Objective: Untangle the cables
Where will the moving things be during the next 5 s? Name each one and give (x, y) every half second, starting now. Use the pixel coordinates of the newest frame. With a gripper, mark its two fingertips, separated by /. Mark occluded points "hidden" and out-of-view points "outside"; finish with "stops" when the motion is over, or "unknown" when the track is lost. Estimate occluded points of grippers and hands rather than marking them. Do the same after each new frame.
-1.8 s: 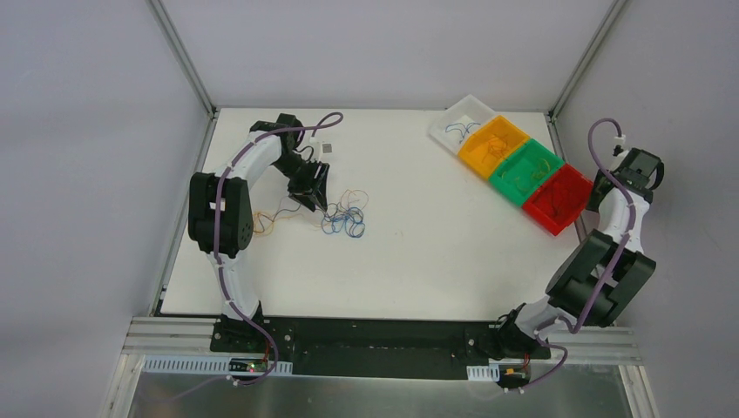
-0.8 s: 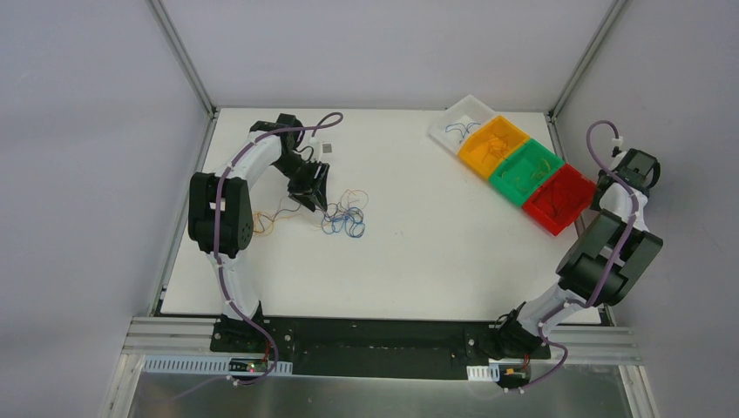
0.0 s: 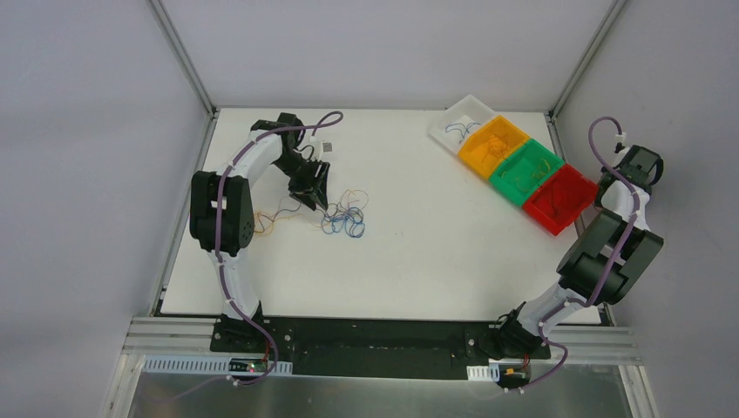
red cable: (314, 212) (314, 212) (314, 212) (314, 212) (314, 212) (314, 212) (321, 212) (339, 212) (352, 212) stops
dark brown cable: (316, 215) (316, 215) (316, 215) (316, 215) (316, 215) (316, 215) (322, 215) (338, 216) (350, 217) stops
long blue cable: (348, 222) (348, 222) (348, 222) (348, 222) (348, 222) (348, 222) (355, 222) (376, 223) (391, 224) stops
short blue cable: (339, 219) (339, 219) (339, 219) (339, 219) (339, 219) (339, 219) (347, 220) (369, 221) (385, 222) stops
yellow cable: (263, 223) (263, 223) (263, 223) (263, 223) (263, 223) (263, 223) (271, 224) (294, 228) (311, 231) (311, 231) (308, 236)
yellow cable: (322, 217) (322, 217) (322, 217) (322, 217) (322, 217) (322, 217) (327, 218) (339, 222) (349, 224) stops
robot's left gripper: (316, 208)/(327, 208) (317, 206)/(328, 206) (317, 205)/(328, 205) (317, 205)/(328, 205) (317, 205)/(328, 205) (317, 205)/(328, 205) (337, 221)/(342, 221) (372, 213)/(381, 215) (289, 213)/(303, 211) (326, 197)/(340, 198) (334, 212)/(334, 212)
robot's right gripper: (607, 205)/(614, 206) (608, 206)/(611, 206) (605, 208)/(605, 208) (567, 172)/(567, 172) (572, 199)/(572, 199) (566, 172)/(590, 177) (547, 161)/(576, 168) (474, 181)/(493, 185) (408, 207)/(424, 204) (396, 210)/(414, 207) (410, 216)/(410, 216)

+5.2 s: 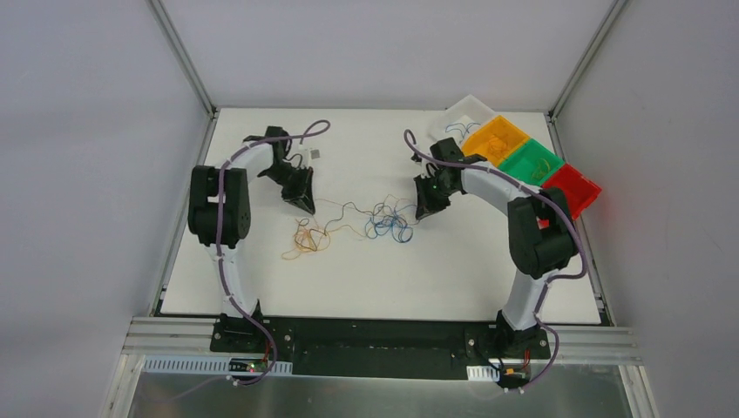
red cable: (346, 216) (310, 164) (287, 116) (328, 162) (354, 190) (354, 185) (357, 168) (360, 143) (381, 109) (427, 65) (470, 74)
dark brown cable: (353, 221) (346, 205) (344, 188) (357, 206) (365, 216) (365, 210) (367, 211) (369, 212) (364, 215) (348, 217) (344, 218)
yellow cable: (306, 239) (300, 192) (304, 151) (336, 190) (357, 214) (356, 206) (355, 204) (355, 203) (336, 214) (302, 225) (294, 225)
yellow cable: (350, 227) (369, 209) (365, 201) (371, 208) (374, 212) (374, 209) (375, 209) (375, 209) (370, 211) (356, 212) (352, 212)
robot's left gripper: (314, 211)/(314, 211) (260, 130)/(260, 130) (251, 62)/(251, 62) (324, 123)/(325, 123) (356, 151)/(356, 151) (356, 148)/(357, 148) (323, 163)/(338, 169) (359, 164)/(366, 169) (331, 213)/(331, 213) (285, 226)/(285, 226) (278, 219)/(284, 219)
robot's right gripper: (418, 217)/(418, 217) (456, 237)/(456, 237) (454, 238)/(470, 233) (384, 142)/(403, 120) (344, 190)/(351, 165) (351, 169)/(351, 169) (364, 136)/(364, 136) (359, 119)/(359, 119) (386, 62)/(386, 62) (433, 25)/(433, 25) (481, 53)/(481, 53)

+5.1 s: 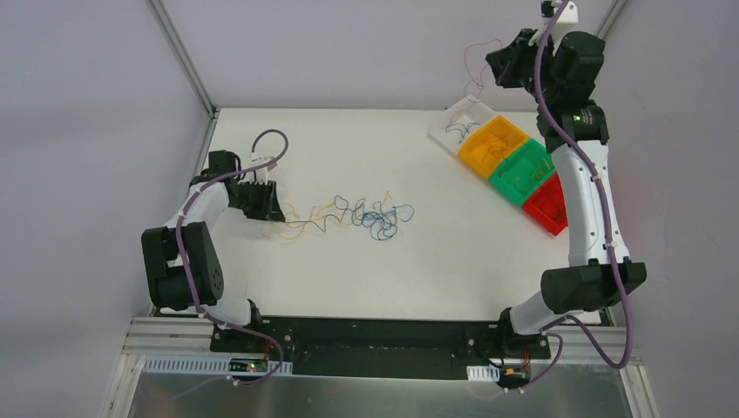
red cable: (476, 79) (492, 102) (501, 127) (495, 144) stops
dark brown cable: (344, 218) (345, 218) (345, 218) (348, 218) (355, 214) (359, 211) (358, 211) (357, 212) (356, 194) (393, 218) (399, 219)
long blue cable: (385, 221) (385, 221) (385, 221) (385, 221) (385, 221) (385, 222) (384, 224) (382, 225) (382, 224) (387, 225) (368, 209)
yellow cable: (294, 224) (296, 222) (297, 221) (304, 221) (320, 205) (330, 191) (333, 192) (331, 196) (336, 194) (327, 202) (315, 136)
yellow cable: (352, 212) (352, 212) (352, 212) (353, 212) (359, 211) (363, 210) (363, 213) (363, 216) (367, 214) (387, 215) (382, 211)
robot's left gripper: (279, 218)/(285, 219) (284, 215)/(290, 215) (285, 214)/(290, 214) (292, 216)/(295, 216) (327, 200)/(327, 200) (337, 178)/(339, 178) (340, 177)/(340, 177) (336, 174)/(336, 174) (314, 168)/(314, 167) (298, 172)/(299, 172) (283, 75)/(283, 75)
robot's right gripper: (489, 55)/(489, 55) (517, 84)/(517, 84) (506, 111)/(506, 111) (490, 144)/(499, 145) (477, 120)/(502, 118) (368, 184)/(383, 169) (345, 210)/(354, 197) (356, 203)/(356, 203) (380, 189)/(380, 189) (427, 211)/(427, 211) (444, 237)/(444, 237)

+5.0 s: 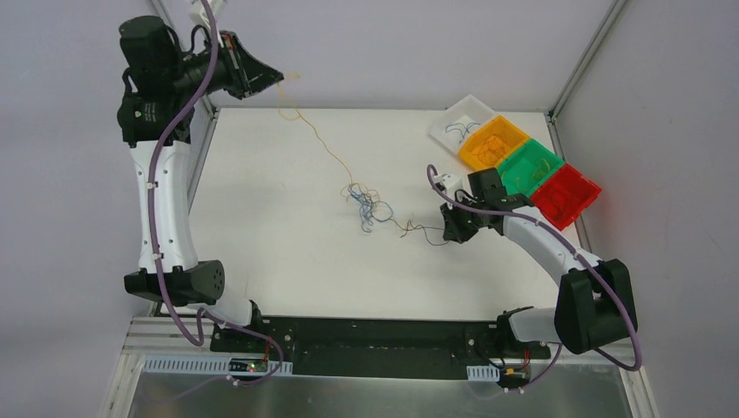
dark brown cable: (400, 219) (404, 237) (415, 234) (415, 235) (404, 232) (396, 226) (397, 225) (422, 219) (492, 214) (456, 209) (488, 243)
long blue cable: (368, 209) (334, 198) (321, 174) (320, 206) (320, 210) (319, 210) (316, 211) (304, 214) (283, 215) (295, 218) (296, 219)
short blue cable: (365, 204) (330, 189) (317, 168) (316, 206) (316, 213) (314, 214) (312, 214) (299, 218) (277, 221) (288, 222) (289, 222)
yellow cable: (315, 135) (283, 96) (261, 96) (272, 174) (275, 229) (275, 229) (274, 229) (267, 231) (255, 236) stops
yellow cable: (382, 211) (371, 219) (371, 214) (368, 214) (366, 215) (362, 216) (360, 215) (346, 208) (310, 210) (319, 214) (320, 214)
robot's left gripper: (282, 73)/(283, 73) outside (195, 5)/(196, 5) (245, 138)/(245, 138) (294, 203)/(307, 207) (314, 213)/(326, 210) (321, 213)/(333, 207) (304, 222)/(304, 222) (278, 224)/(279, 224) (299, 224)/(300, 223) (299, 225)/(300, 225)
robot's right gripper: (444, 237)/(444, 237) (471, 261)/(471, 261) (491, 267)/(491, 267) (491, 245)/(491, 245) (469, 245)/(480, 235) (389, 218)/(400, 211) (379, 222)/(382, 220) (442, 208)/(442, 208) (498, 191)/(498, 191) (483, 184)/(483, 184) (477, 231)/(497, 222)

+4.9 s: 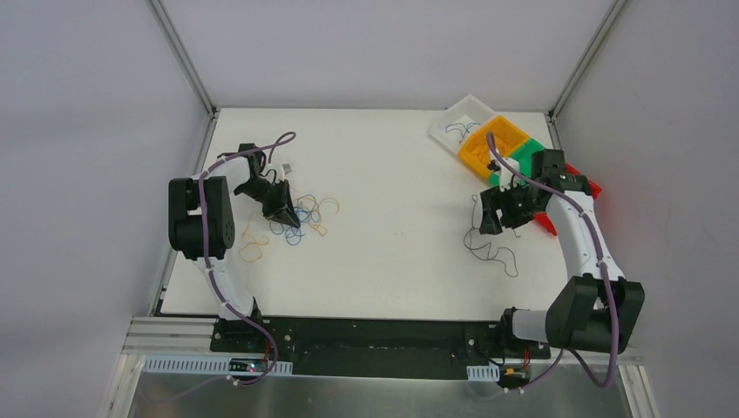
dark brown cable: (487, 242) (493, 244) (499, 245) (501, 242) (493, 234) (495, 209) (539, 162) (552, 153) (557, 180) (561, 197) (561, 199)
robot's left gripper: (299, 225)/(300, 225) (299, 223)/(300, 223) (299, 224)/(299, 224) (299, 227)/(300, 227) (298, 227)/(299, 227) (304, 228)/(305, 228) (312, 230)/(313, 230) (313, 232)/(313, 232) (313, 233)/(313, 233) stops
robot's right gripper: (480, 231)/(499, 223) (473, 235)/(494, 226) (483, 243)/(511, 237) (461, 232)/(486, 231) (467, 244)/(475, 242) (488, 199)/(488, 199) (544, 153)/(544, 153) (550, 145)/(550, 145) (557, 177)/(557, 177) (571, 202)/(571, 202) (573, 204)/(573, 204)

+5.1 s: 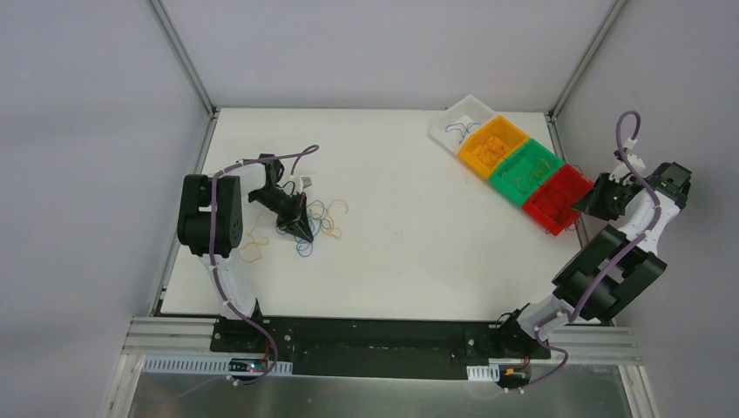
long blue cable: (307, 227) (307, 227) (307, 227) (310, 227) (327, 227) (367, 233) (368, 233) (371, 233) (375, 232) (366, 224) (328, 204)
short blue cable: (298, 226) (298, 226) (298, 226) (300, 226) (314, 225) (343, 231) (344, 231) (354, 227) (319, 231) (297, 236) (281, 238)
yellow cable: (260, 238) (260, 238) (260, 238) (262, 237) (274, 233) (302, 228) (303, 227) (308, 225) (301, 231) (293, 232) (285, 224)
yellow cable: (331, 218) (331, 218) (331, 218) (334, 218) (350, 218) (382, 219) (381, 219) (385, 222) (413, 211) (449, 184) (555, 113)
robot's left gripper: (312, 239)/(313, 239) (313, 239)/(314, 239) (313, 240)/(314, 240) (314, 241)/(315, 241) (344, 236)/(345, 236) (336, 209)/(342, 206) (340, 224)/(350, 221) (363, 232)/(371, 229) (323, 232)/(323, 232) (297, 234)/(297, 233) (283, 235)/(283, 235)
robot's right gripper: (573, 206)/(573, 206) (571, 213)/(571, 213) (558, 192)/(572, 195) (556, 191)/(582, 196) (508, 208)/(527, 212) (451, 214)/(466, 213) (398, 230)/(411, 225) (398, 229)/(398, 229) (458, 196)/(458, 196) (510, 135)/(510, 135) (547, 86)/(547, 86)

